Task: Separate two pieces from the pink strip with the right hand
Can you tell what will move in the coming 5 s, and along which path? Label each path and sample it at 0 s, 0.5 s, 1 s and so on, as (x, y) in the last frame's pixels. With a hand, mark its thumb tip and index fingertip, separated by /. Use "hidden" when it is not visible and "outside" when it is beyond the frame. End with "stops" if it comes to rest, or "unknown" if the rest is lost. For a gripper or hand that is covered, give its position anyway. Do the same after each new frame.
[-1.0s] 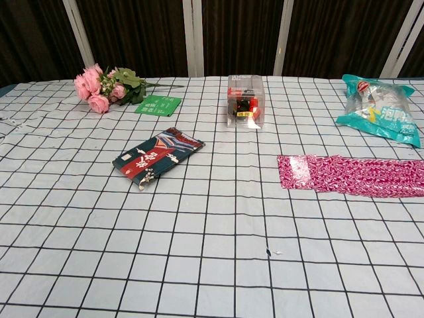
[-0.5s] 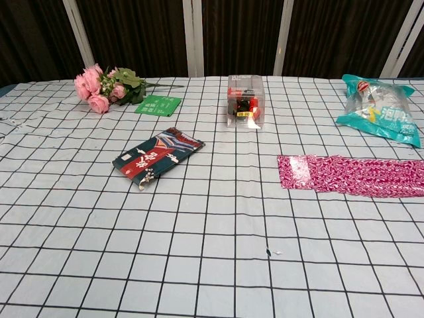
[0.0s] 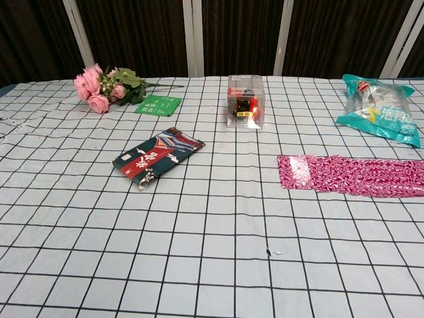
pink patterned card: (295, 172) (295, 172) (295, 172) (295, 172) (295, 172) (294, 172) (285, 173) (263, 175) (254, 178) stops
right robot hand: outside outside (412, 150)/(370, 116) (359, 170)/(310, 151) (330, 185)/(288, 167) (332, 188)/(292, 172) (322, 195)/(283, 174) (298, 198)/(261, 177) (303, 186)/(266, 166) (331, 170)/(294, 151) (342, 178)/(303, 160)

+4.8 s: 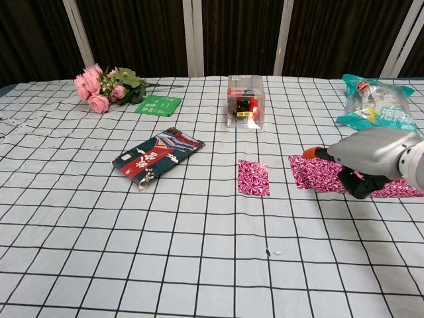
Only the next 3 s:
pink patterned card: (308, 172) (308, 172) (309, 176) (313, 193) (324, 213) (333, 229) (333, 229)
right robot hand: (342, 173)/(303, 155) (341, 186)/(303, 168) (345, 195)/(305, 174) (355, 214)/(309, 191) (377, 235)/(321, 208) (392, 234)/(332, 200) (383, 165)/(335, 111)

